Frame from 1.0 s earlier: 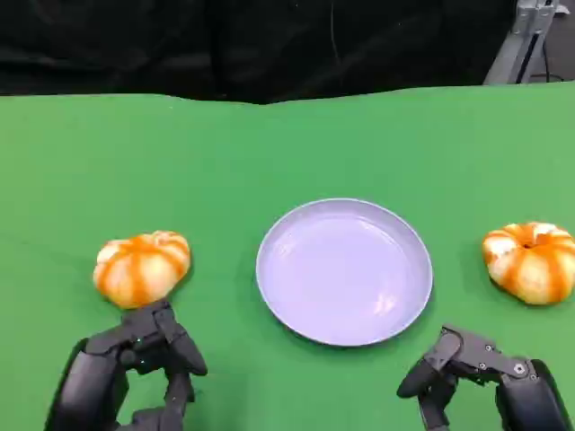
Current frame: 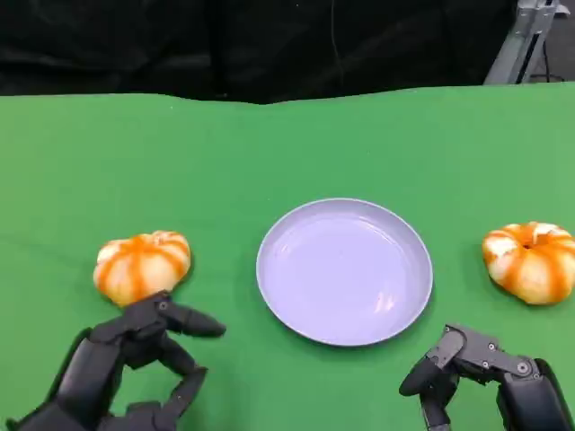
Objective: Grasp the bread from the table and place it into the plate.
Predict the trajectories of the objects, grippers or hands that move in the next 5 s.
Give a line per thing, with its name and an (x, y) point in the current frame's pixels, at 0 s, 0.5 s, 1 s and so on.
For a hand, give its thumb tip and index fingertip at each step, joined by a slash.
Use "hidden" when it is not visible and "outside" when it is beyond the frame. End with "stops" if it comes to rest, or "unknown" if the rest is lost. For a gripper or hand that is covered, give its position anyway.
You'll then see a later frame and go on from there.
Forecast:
orange and white pumpkin-shaped bread: (142, 268) (142, 268) (142, 268) (142, 269) (151, 262) (194, 229) (259, 219) (315, 227) (334, 245) (341, 286) (341, 286)
left robot hand: (204, 369)/(224, 330) (182, 345)/(202, 293) (161, 320)/(179, 256) (144, 300)/(162, 230) (152, 291)/(169, 240) (187, 268)/(206, 212) (246, 263)/(268, 202) (301, 270)/(324, 211) (317, 280)/(345, 221) (307, 294)/(356, 227) (292, 289)/(352, 214)
right robot hand: (427, 395)/(402, 391) (425, 393)/(399, 390) (422, 392)/(397, 388) (420, 391)/(395, 387) (418, 390)/(393, 388) (417, 389)/(392, 387) (413, 390)/(388, 390) stops

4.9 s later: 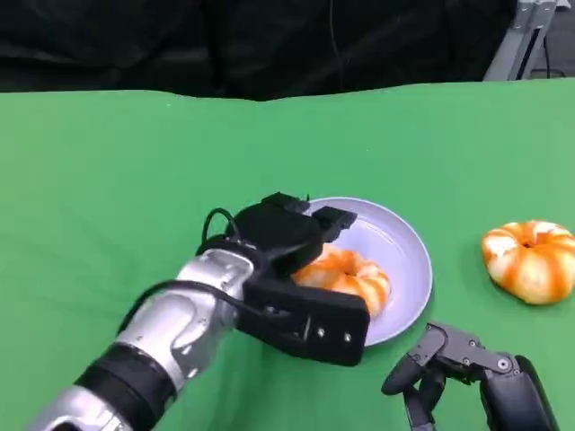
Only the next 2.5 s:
left robot hand: (296, 292)/(354, 218) (274, 277)/(344, 195) (245, 293)/(309, 227) (210, 328)/(258, 296) (176, 364)/(208, 365) (177, 377)/(197, 382)

